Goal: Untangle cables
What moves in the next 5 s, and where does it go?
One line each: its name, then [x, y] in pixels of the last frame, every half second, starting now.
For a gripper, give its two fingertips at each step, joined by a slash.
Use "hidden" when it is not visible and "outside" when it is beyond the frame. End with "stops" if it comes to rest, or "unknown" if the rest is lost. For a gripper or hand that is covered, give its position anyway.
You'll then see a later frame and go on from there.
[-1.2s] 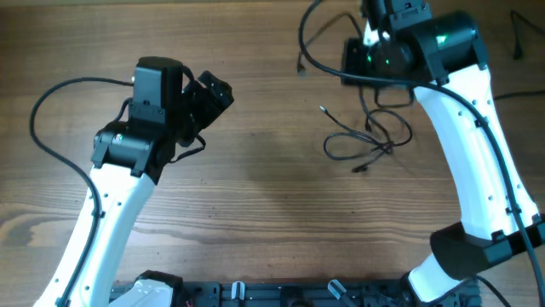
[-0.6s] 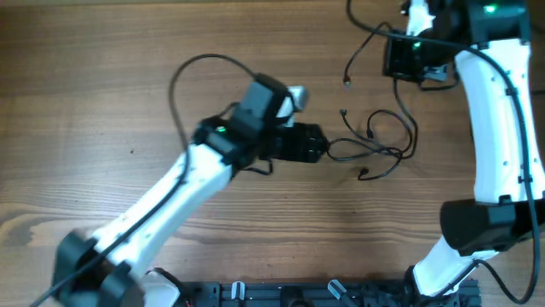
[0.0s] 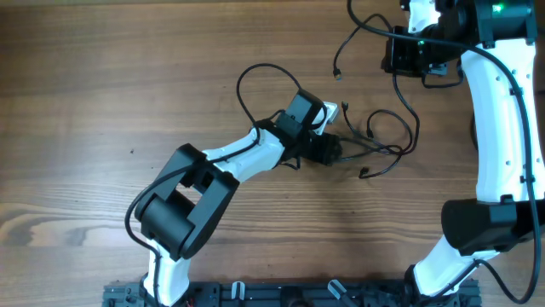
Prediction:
long black cable: [386, 89] [370, 85] [400, 73] hidden [483, 79] [479, 101] [478, 109] stops
short black cable: [363, 146] [275, 93] [263, 89] [263, 91] [270, 94] [289, 107] [295, 113] [324, 94] [377, 63] [429, 31] [455, 41]
robot's left gripper: [325, 146]/[342, 152] [240, 102]/[240, 102] [222, 104]/[223, 104] [215, 101]/[215, 101] [223, 103]/[224, 103] [258, 116]/[276, 109] [175, 94]/[203, 65] [165, 95]/[194, 65] [153, 99]/[183, 68] stops
robot's right gripper: [383, 65]/[383, 65] [384, 63]/[385, 63] [514, 16]/[515, 16] outside [520, 23]/[529, 34] outside/[496, 23] [346, 60]/[387, 68] [301, 123]/[321, 125] [296, 130]/[299, 131] [388, 31]/[389, 32] [498, 10]/[503, 14]

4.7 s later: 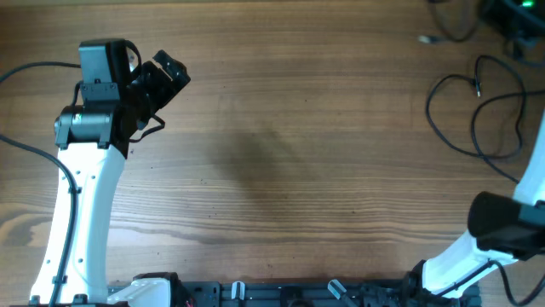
short black cable: [450, 19] [458, 56] stops
robot's left gripper: [153, 99]/[183, 68] [153, 99]/[183, 68] [153, 99]/[183, 68] [153, 99]/[183, 68] [152, 99]/[183, 68] [152, 99]/[183, 68] [152, 99]/[183, 68] [152, 99]/[183, 68] [146, 86]/[187, 72] [153, 151]/[199, 158] [158, 161]/[202, 169]
robot's right gripper: [486, 3]/[486, 3] [470, 18]/[501, 45] [393, 26]/[450, 21] [390, 71]/[449, 65] [414, 41]/[475, 37] [394, 145]/[442, 139] [386, 159]/[432, 154] stops

